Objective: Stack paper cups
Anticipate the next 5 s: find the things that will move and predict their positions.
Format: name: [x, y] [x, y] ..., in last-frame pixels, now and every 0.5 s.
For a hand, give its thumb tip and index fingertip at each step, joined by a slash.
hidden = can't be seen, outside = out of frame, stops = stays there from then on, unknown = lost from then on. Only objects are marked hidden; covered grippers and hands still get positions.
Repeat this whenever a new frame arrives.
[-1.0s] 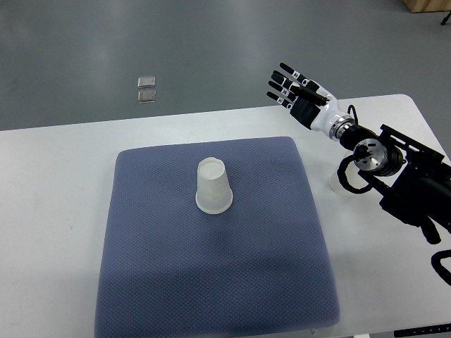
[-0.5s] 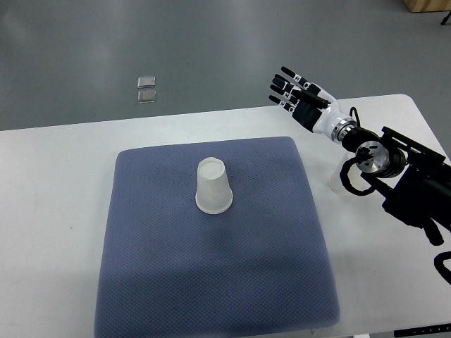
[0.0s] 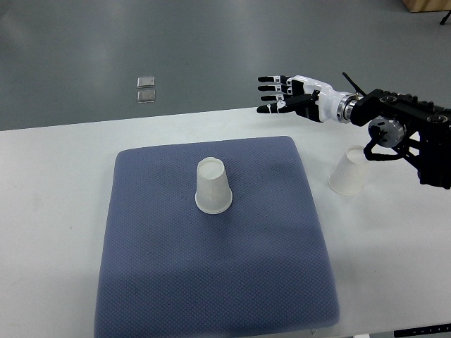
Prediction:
white paper cup: [350, 172] [350, 172] [350, 172] [350, 172] [350, 172] [350, 172] [350, 172] [352, 155] [355, 128] [349, 101] [283, 84]
five-fingered robot hand: [258, 110]/[259, 79] [328, 148]/[300, 122] [358, 113]/[315, 87] [355, 121]/[319, 92] [361, 140]/[333, 110] [365, 158]/[343, 128] [366, 171]/[346, 141] [368, 159]/[349, 128] [372, 129]/[354, 98] [367, 100]/[349, 70] [303, 79]/[276, 47]

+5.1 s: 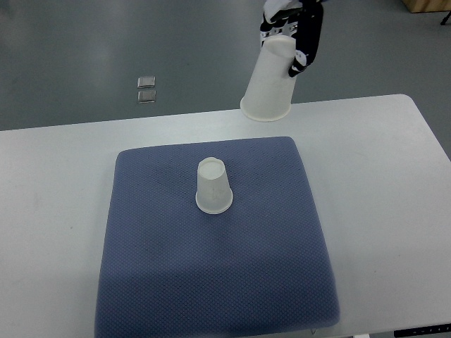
white paper cup: [270, 81] [222, 112] [219, 127] [220, 137] [221, 144] [216, 150] [210, 152] [213, 182] stops
five-fingered robot hand: [291, 75]/[262, 42] [239, 108]/[212, 76] [237, 123]/[214, 93] [237, 134]/[217, 105] [239, 142]/[219, 113] [235, 150]/[215, 120] [229, 152]/[209, 122] [233, 157]/[208, 134] [197, 131]/[181, 99] [242, 40]/[254, 23] [276, 50]/[289, 41]

